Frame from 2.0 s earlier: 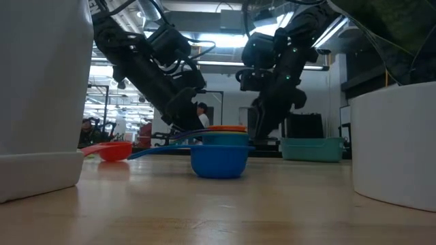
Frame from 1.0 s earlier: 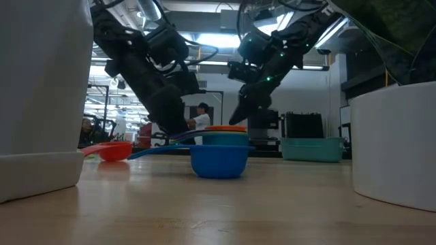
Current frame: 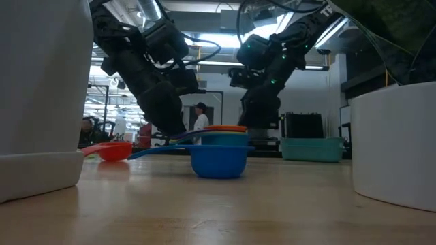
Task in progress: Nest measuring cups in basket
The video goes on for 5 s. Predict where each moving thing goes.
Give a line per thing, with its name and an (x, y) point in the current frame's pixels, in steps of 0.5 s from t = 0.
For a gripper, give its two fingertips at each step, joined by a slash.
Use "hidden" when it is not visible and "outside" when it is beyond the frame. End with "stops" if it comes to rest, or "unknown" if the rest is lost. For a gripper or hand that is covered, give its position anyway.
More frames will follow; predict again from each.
robot's right gripper: (237, 133)/(236, 133) (237, 134)/(236, 134) (245, 138)/(243, 139) (255, 140)/(254, 142) (235, 120)/(234, 121) (237, 137)/(236, 139) (260, 145)/(258, 147) (270, 141)/(267, 145) (285, 141)/(281, 147) (267, 136)/(261, 141) (250, 134)/(246, 139)

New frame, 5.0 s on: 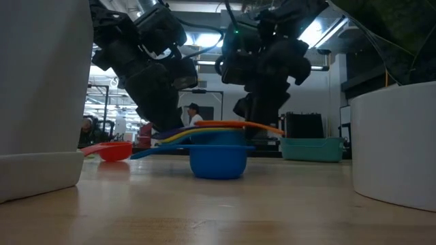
orange measuring cup: (228, 131) (226, 134) (225, 134) (225, 136) (225, 136) (225, 136) (225, 136) (222, 137) (218, 137) stops
robot's left gripper: (191, 146)/(190, 143) (194, 145)/(195, 143) (194, 141)/(197, 141) (193, 142)/(196, 142) (189, 146)/(192, 146) (190, 146)/(192, 145) (190, 146)/(192, 145) (193, 144)/(195, 142) (199, 138)/(202, 137) (199, 138)/(203, 136) (196, 142)/(197, 137)
robot's right gripper: (250, 134)/(246, 139) (243, 137)/(241, 140) (240, 137)/(239, 140) (249, 129)/(248, 132) (260, 134)/(260, 136) (247, 128)/(246, 131) (251, 127)/(251, 128) (250, 134)/(250, 135) (235, 128)/(236, 131) (234, 126)/(235, 128) (258, 89)/(256, 92)

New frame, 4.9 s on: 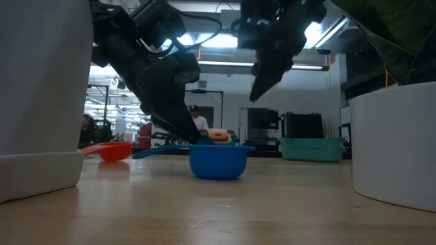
blue measuring cup: (211, 161) (211, 161) (211, 161) (211, 161) (211, 161) (211, 160) (212, 156) (210, 157) (210, 159) (209, 159) (213, 145)
robot's left gripper: (196, 142)/(198, 137) (196, 119)/(197, 112) (190, 94)/(190, 87) (165, 103)/(159, 92) (174, 133)/(167, 120) (163, 157)/(156, 141) (173, 163)/(169, 151) (166, 163)/(160, 150) (158, 160)/(148, 144) (160, 157)/(151, 143) (157, 152)/(155, 148)
robot's right gripper: (253, 98)/(251, 101) (274, 66)/(273, 69) (274, 66)/(273, 67) (270, 64)/(270, 65) stops

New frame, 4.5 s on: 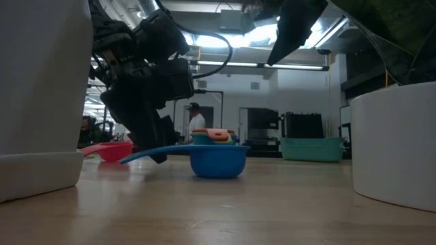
blue measuring cup: (209, 159) (213, 145) (217, 131) (222, 108) (229, 52) (214, 64) (212, 98) (208, 109) (209, 123) (212, 136) (212, 136)
robot's left gripper: (160, 157)/(151, 143) (157, 152)/(155, 148) (160, 147)/(159, 147) (183, 101)/(183, 101) (202, 47)/(202, 47) (192, 58)/(192, 58) (201, 87)/(201, 87) (201, 95)/(201, 95) (199, 99)/(203, 94) (183, 114)/(190, 106) (172, 146)/(178, 142)
robot's right gripper: (270, 64)/(270, 65) (270, 64)/(270, 65) (270, 64)/(270, 65) (279, 69)/(278, 70) (289, 60)/(288, 61) (295, 95)/(294, 94) (286, 105)/(285, 104) (282, 101)/(281, 100) (282, 101)/(281, 100) (282, 101)/(281, 100) (277, 107)/(275, 107)

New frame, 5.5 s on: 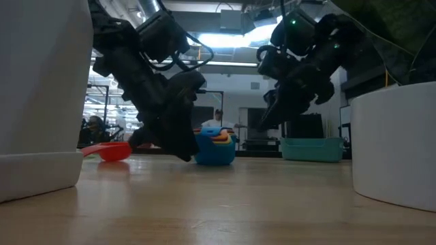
red measuring cup: (111, 150) (111, 150) (111, 150) (111, 150) (111, 150) (111, 150) (111, 150) (108, 151) (108, 151) (135, 136) (189, 99)
robot's left gripper: (190, 158)/(196, 153) (200, 151)/(206, 144) (200, 150)/(207, 143) (180, 149)/(187, 142) (167, 114)/(173, 108) (130, 122)/(136, 120) (123, 143)/(129, 142) (120, 152)/(126, 152) (122, 152)/(125, 152) (150, 142)/(150, 142) (206, 88)/(207, 87)
robot's right gripper: (260, 131)/(257, 132) (242, 145)/(239, 145) (234, 133)/(231, 135) (238, 136)/(235, 138) (239, 138)/(236, 139) (240, 139)/(237, 140) (240, 139)/(237, 140) (240, 139)/(237, 140) (240, 139)/(237, 140) (253, 110)/(251, 111) (254, 106)/(253, 106)

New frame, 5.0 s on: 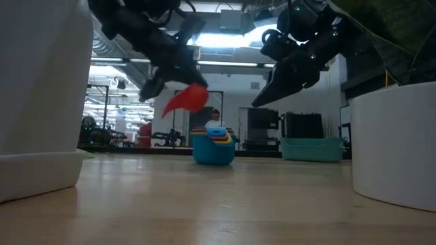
red measuring cup: (189, 99) (200, 91) (207, 94) (212, 107) (208, 117) (205, 124) (205, 125) (206, 124) (206, 123) (207, 122) (210, 116)
robot's left gripper: (206, 88)/(207, 87) (212, 80)/(213, 79) (223, 80)/(224, 79) (221, 95)/(222, 94) (218, 101)/(220, 99) (216, 104)/(222, 97) stops
robot's right gripper: (254, 106)/(253, 106) (250, 117)/(249, 117) (247, 117)/(246, 117) (246, 117)/(245, 117) (246, 117)/(245, 117) (246, 117)/(245, 117) (246, 117)/(245, 117) (243, 109)/(241, 110) (230, 89)/(229, 91) (217, 85)/(217, 85) (214, 103)/(213, 104)

